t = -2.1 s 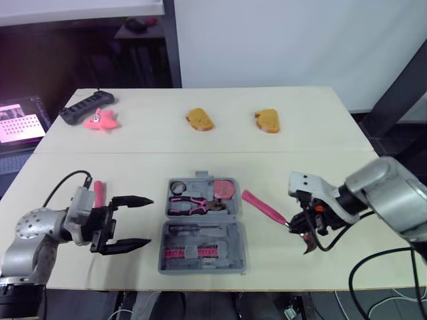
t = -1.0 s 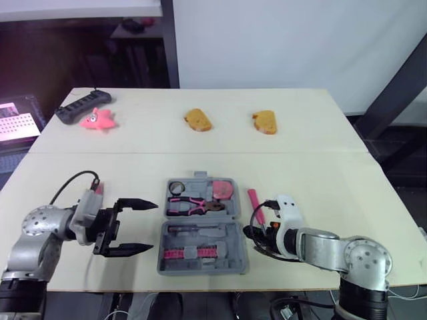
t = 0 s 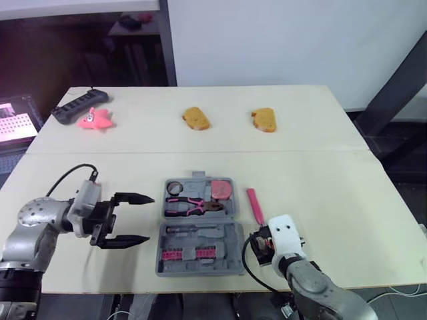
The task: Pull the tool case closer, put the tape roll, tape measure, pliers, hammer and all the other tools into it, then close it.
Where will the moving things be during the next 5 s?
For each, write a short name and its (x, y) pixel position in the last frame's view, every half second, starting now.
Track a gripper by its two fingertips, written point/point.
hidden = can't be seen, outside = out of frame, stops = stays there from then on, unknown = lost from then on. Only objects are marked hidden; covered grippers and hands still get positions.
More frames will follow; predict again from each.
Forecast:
pink-handled hammer: (260, 221) (258, 223) (270, 203) (209, 212) (196, 227) (195, 240) (193, 241) stops
left gripper: (155, 201)/(150, 238) (153, 202)/(149, 239) (153, 197)/(148, 233) (140, 197)/(138, 233) (135, 203)/(133, 240) (133, 209)/(130, 248) (133, 210)/(131, 249) (134, 209)/(131, 247) (134, 207)/(132, 245) stops
right gripper: (254, 235)/(270, 230) (258, 233)/(266, 230) (270, 217)/(278, 213) (222, 219)/(225, 212) (211, 231)/(212, 224) (209, 243)/(210, 236) (207, 243)/(208, 236) (204, 233)/(205, 227) (202, 224)/(203, 218) (203, 228)/(205, 222) (208, 242)/(209, 235)

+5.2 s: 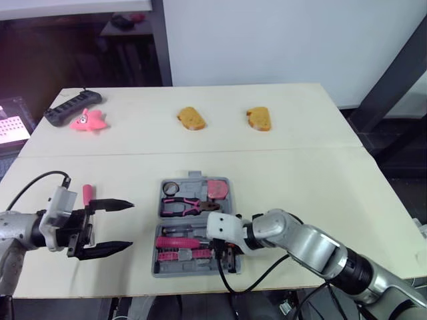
pink-handled hammer: (193, 243) (193, 243) (193, 243) (193, 242) (193, 241) (192, 233) (200, 238) (195, 240) (192, 238) (189, 237) (188, 239)
right gripper: (209, 247)/(210, 241) (212, 245)/(213, 235) (213, 248)/(214, 236) (213, 248)/(213, 237) (212, 246)/(212, 238) (209, 236)/(209, 229) (216, 240)/(216, 234) (212, 243)/(212, 236) (209, 240)/(209, 234) (207, 240)/(207, 233) (205, 243)/(205, 235)

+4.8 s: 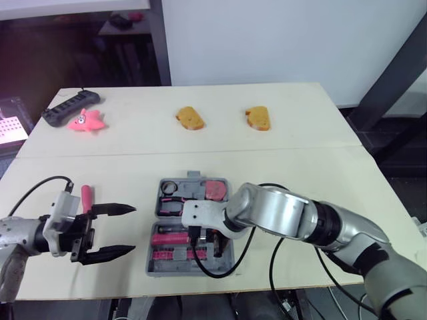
pink-handled screwdriver: (88, 215) (88, 215) (88, 215) (89, 215) (89, 215) (90, 216) (92, 217) (94, 214) (95, 213) (96, 211) (99, 209)
left gripper: (136, 209)/(135, 247) (136, 209)/(135, 247) (136, 209)/(135, 246) (136, 209)/(135, 246) (136, 209)/(136, 245) (136, 208)/(136, 245) (136, 208)/(136, 245) (113, 208)/(118, 240) (57, 212)/(72, 237) (46, 205)/(71, 216) (75, 205)/(102, 204)
right gripper: (206, 241)/(206, 235) (204, 245)/(204, 236) (194, 243)/(195, 236) (185, 241)/(186, 235) (180, 241)/(182, 236) (184, 242)/(185, 238) (188, 245)/(189, 241) (233, 234)/(239, 221) (297, 236)/(313, 217) (291, 224)/(310, 204) (256, 210)/(273, 189)

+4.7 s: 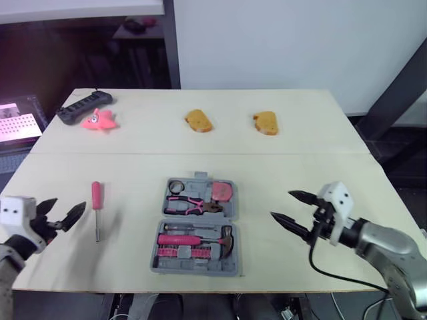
pink-handled screwdriver: (97, 211) (100, 209) (101, 207) (109, 230) (119, 239) (116, 241) (116, 240) (116, 239) (108, 232) (93, 220) (117, 221)
left gripper: (57, 199)/(86, 202) (87, 209)/(112, 206) (97, 203)/(105, 203) (106, 223)/(115, 224) (116, 231)/(125, 231) (107, 231)/(135, 233) (108, 229)/(129, 229) (108, 226)/(123, 224) (102, 224)/(111, 220) (91, 223)/(97, 216) (115, 222)/(120, 227)
right gripper: (270, 213)/(288, 192) (247, 208)/(264, 187) (240, 213)/(256, 189) (227, 235)/(228, 195) (225, 233)/(225, 195) (225, 230)/(228, 193) (227, 229)/(230, 191) (228, 227)/(233, 189) (228, 227)/(234, 188) (227, 227)/(233, 189) (222, 227)/(228, 190)

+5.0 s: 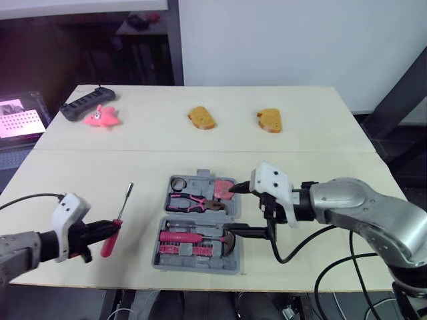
pink-handled screwdriver: (117, 221) (129, 219) (134, 225) (135, 226) (135, 226) (134, 223) (125, 208) (138, 231) (156, 244) (171, 250) (185, 257)
left gripper: (115, 222)/(120, 227) (125, 221)/(133, 223) (128, 227)/(144, 229) (120, 227)/(143, 227) (127, 224)/(143, 224) (133, 216)/(141, 218) (128, 200)/(135, 204) (146, 223)/(150, 231) (164, 238)/(166, 248) (176, 245)/(177, 255) (188, 253)/(189, 263)
right gripper: (222, 227)/(228, 190) (222, 229)/(228, 192) (223, 228)/(229, 191) (223, 227)/(229, 191) (222, 225)/(229, 190) (221, 223)/(228, 188) (219, 221)/(227, 187) (221, 219)/(230, 185) (226, 218)/(235, 185) (227, 220)/(234, 186) (227, 222)/(233, 187)

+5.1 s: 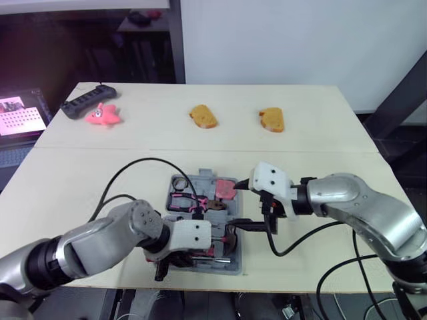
pink-handled screwdriver: (188, 258) (189, 259) (193, 258) (197, 259) stops
left gripper: (190, 254)/(191, 264) (190, 255)/(192, 265) (192, 253)/(194, 266) (189, 248)/(191, 267) (190, 248)/(192, 266) (195, 251)/(196, 263) (200, 255)/(200, 260) (190, 249)/(190, 253) (179, 240)/(179, 244) (158, 227)/(158, 231) (142, 214)/(143, 217)
right gripper: (228, 222)/(233, 187) (226, 221)/(231, 187) (224, 222)/(229, 187) (223, 222)/(229, 188) (223, 222)/(229, 188) (224, 223)/(230, 189) (225, 223)/(232, 189) (228, 225)/(234, 191) (231, 228)/(238, 193) (243, 227)/(247, 206) (255, 225)/(255, 221)

